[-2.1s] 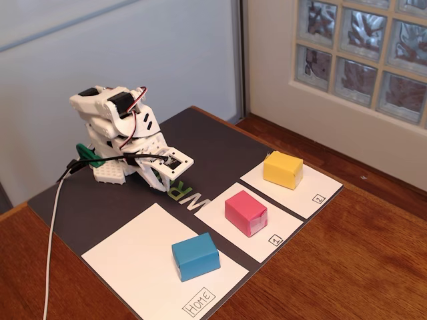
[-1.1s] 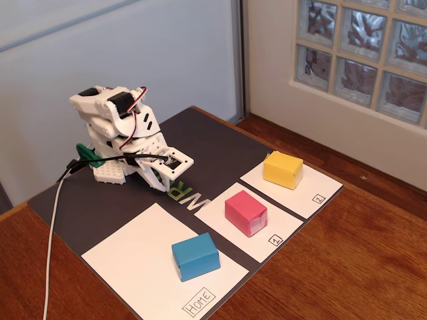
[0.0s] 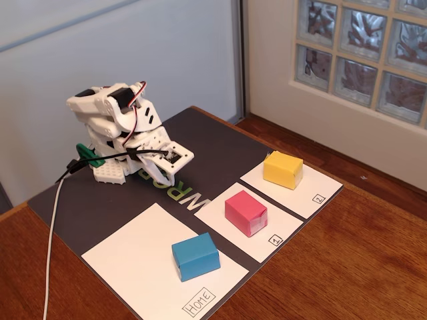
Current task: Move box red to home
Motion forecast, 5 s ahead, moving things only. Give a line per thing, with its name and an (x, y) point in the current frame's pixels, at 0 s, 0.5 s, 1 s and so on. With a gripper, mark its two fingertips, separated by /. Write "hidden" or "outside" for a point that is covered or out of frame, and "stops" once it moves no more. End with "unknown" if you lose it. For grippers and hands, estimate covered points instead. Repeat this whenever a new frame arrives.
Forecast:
red box: (246, 213) (246, 213) (246, 213) (246, 213) (246, 213) (246, 213) (247, 212) (250, 208) (238, 193) (194, 176) (162, 199)
gripper: (168, 185)/(168, 185) (182, 172)/(182, 172) (238, 167)/(238, 167) (255, 186)/(255, 186) (256, 194)/(231, 212) (256, 190)/(223, 213) (262, 206)/(229, 229) (261, 214)/(246, 224) (255, 190)/(240, 202) (208, 169)/(190, 181) (166, 203)/(146, 215)

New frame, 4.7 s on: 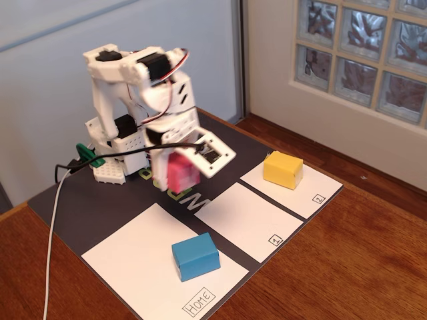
red box: (179, 171) (154, 213) (146, 246) (146, 259) (147, 264) (146, 267) (146, 270) (147, 271) (149, 272) stops
gripper: (189, 176)/(171, 188) (161, 219)/(141, 231) (156, 250)/(135, 262) (155, 263)/(134, 275) (154, 261)/(127, 276) (150, 220)/(127, 231) (156, 238)/(129, 251) (162, 263)/(131, 279) (160, 243)/(130, 259) (155, 195)/(133, 206) (172, 151)/(172, 151)

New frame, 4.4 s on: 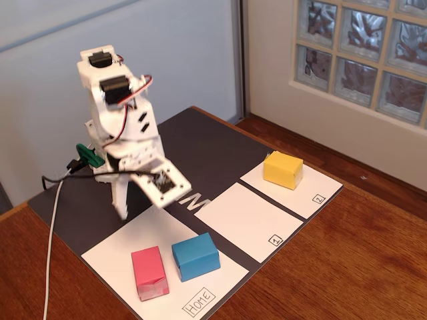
gripper: (154, 205)/(128, 218) (171, 153)/(171, 153) (174, 169)/(174, 169) (170, 183)/(170, 183) (164, 189)/(164, 189) stops

